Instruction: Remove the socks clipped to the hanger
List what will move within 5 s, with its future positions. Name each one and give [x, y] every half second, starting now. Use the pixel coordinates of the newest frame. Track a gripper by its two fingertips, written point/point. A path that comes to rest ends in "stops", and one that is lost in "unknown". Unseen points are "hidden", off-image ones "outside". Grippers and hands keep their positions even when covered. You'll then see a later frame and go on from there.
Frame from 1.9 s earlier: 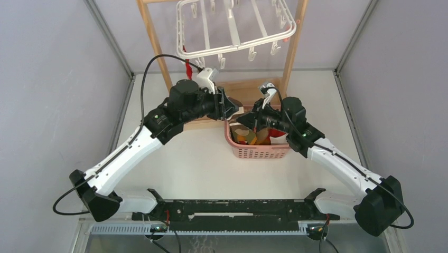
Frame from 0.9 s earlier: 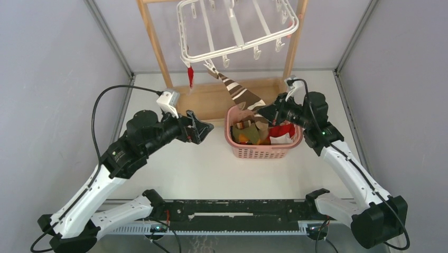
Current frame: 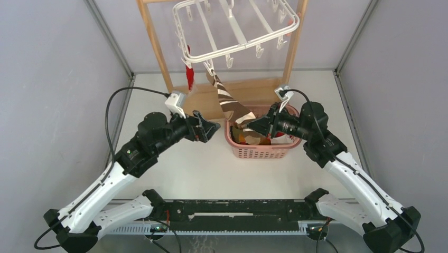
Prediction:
brown striped sock: [234, 112] [225, 115] [216, 117] [218, 118] [220, 118] [220, 117] [221, 117] [222, 118] [221, 117] stops
robot's left gripper: [202, 120]/[219, 124] [207, 128]/[219, 136] [204, 126]/[216, 133] [211, 123]/[217, 127] [216, 125]/[216, 125] [210, 124]/[220, 130] [212, 119]/[223, 128] [222, 123]/[224, 125] [222, 125]/[222, 125] stops
robot's right gripper: [246, 124]/[246, 124] [227, 127]/[227, 127] [219, 137]/[219, 137] [220, 139]/[220, 139] [222, 139]/[222, 139] [226, 137]/[226, 137] [226, 139]/[226, 139] [225, 139]/[225, 139] [226, 139]/[229, 135] [231, 126]/[242, 115] [227, 106]/[241, 95]

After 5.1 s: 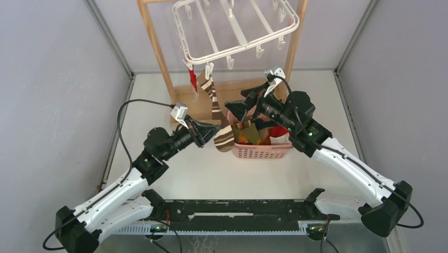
robot's right gripper: [226, 103]/[240, 92] [216, 85]/[229, 76] [210, 78]/[221, 70] [208, 73]/[220, 66] [209, 71]/[220, 64] [208, 69]/[219, 62] [207, 67]/[218, 60] [204, 66]/[215, 60] stops

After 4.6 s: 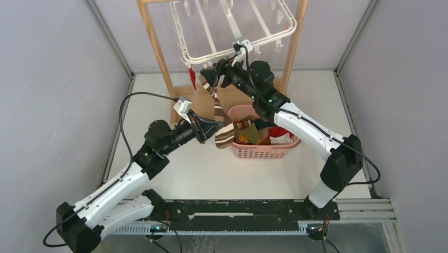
brown striped sock: [219, 114] [219, 113] [218, 113] [219, 127] [221, 140] [227, 132] [230, 126] [240, 123] [254, 121] [267, 126] [272, 132]
robot's left gripper: [223, 123]/[223, 123] [223, 123]/[223, 123] [223, 123]/[223, 123] [223, 123]/[223, 123] [223, 123]/[223, 123] [223, 122]/[224, 122] [227, 117]/[227, 117] [234, 111]/[234, 111] [254, 108]/[254, 108] [272, 114]/[272, 115] [272, 121]/[277, 123]
robot's right gripper: [202, 70]/[214, 65] [202, 66]/[215, 61] [204, 62]/[215, 58] [207, 59]/[210, 58] [208, 59]/[208, 59] [207, 60]/[210, 59] [207, 64]/[216, 60] [236, 66]/[248, 63] [268, 76]/[281, 76] [283, 86]/[296, 87] [281, 91]/[294, 92]

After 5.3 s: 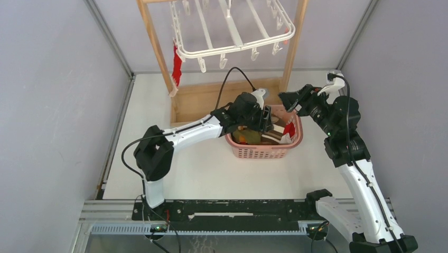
brown striped sock: [272, 132] [268, 132] [263, 133] [259, 130] [256, 129] stops
red sock with beige toe: [176, 68] [177, 66] [178, 62] [193, 61] [182, 57] [183, 54] stops
robot's left gripper: [264, 125]/[273, 128] [253, 129]/[265, 134] [250, 131]/[266, 138] [248, 127]/[265, 135] [249, 120]/[268, 129] [235, 111]/[255, 120] [207, 103]/[229, 108] [189, 100]/[211, 101] [184, 94]/[205, 93] [174, 91]/[195, 90] [176, 83]/[196, 83]
robot's right gripper: [281, 93]/[294, 93] [279, 97]/[292, 97] [279, 97]/[292, 97] [280, 97]/[292, 98] [280, 98]/[292, 98] [280, 98]/[292, 98] [276, 102]/[291, 102] [274, 103]/[289, 104] [272, 99]/[288, 99] [275, 99]/[290, 98] [277, 98]/[292, 98]

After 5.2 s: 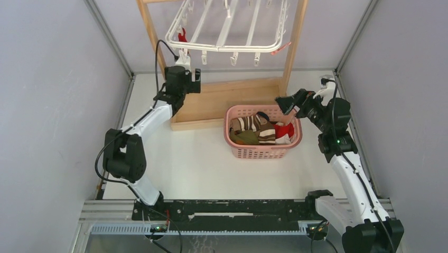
red sock with beige toe: [184, 51] [187, 52] [190, 54] [189, 55] [188, 58] [187, 65] [187, 72] [187, 78] [189, 78] [191, 80] [198, 82]
robot's left gripper: [177, 81]/[196, 82] [180, 76]/[199, 78] [192, 76]/[196, 76] [193, 75]/[193, 75] [195, 83]/[195, 83] [190, 88]/[190, 88] [188, 94]/[188, 94] [191, 98]/[191, 98] [193, 100]/[193, 100] [195, 102]/[195, 102] [202, 107]/[202, 107]

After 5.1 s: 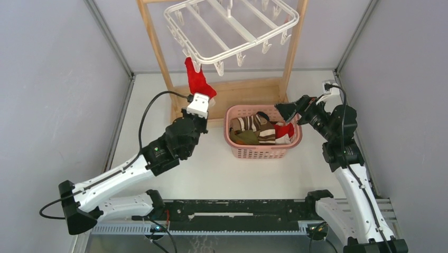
red sock with beige toe: [199, 82] [207, 84] [214, 86] [225, 89] [235, 90] [238, 91] stops
robot's left gripper: [204, 108]/[204, 108] [212, 108]/[212, 108] [222, 111]/[222, 111] [230, 114]/[230, 114] [247, 110]/[247, 110] [243, 105]/[243, 105] [241, 113]/[241, 113] [241, 113]/[241, 113] [242, 114]/[242, 114] [242, 113]/[242, 113] [227, 107]/[245, 120]
robot's right gripper: [276, 104]/[290, 103] [276, 100]/[290, 99] [275, 98]/[287, 96] [264, 88]/[275, 83] [267, 84]/[280, 78] [264, 89]/[275, 84] [252, 97]/[257, 92] [245, 101]/[248, 95] [242, 104]/[243, 99] [241, 102]/[241, 102] [240, 102]/[240, 102]

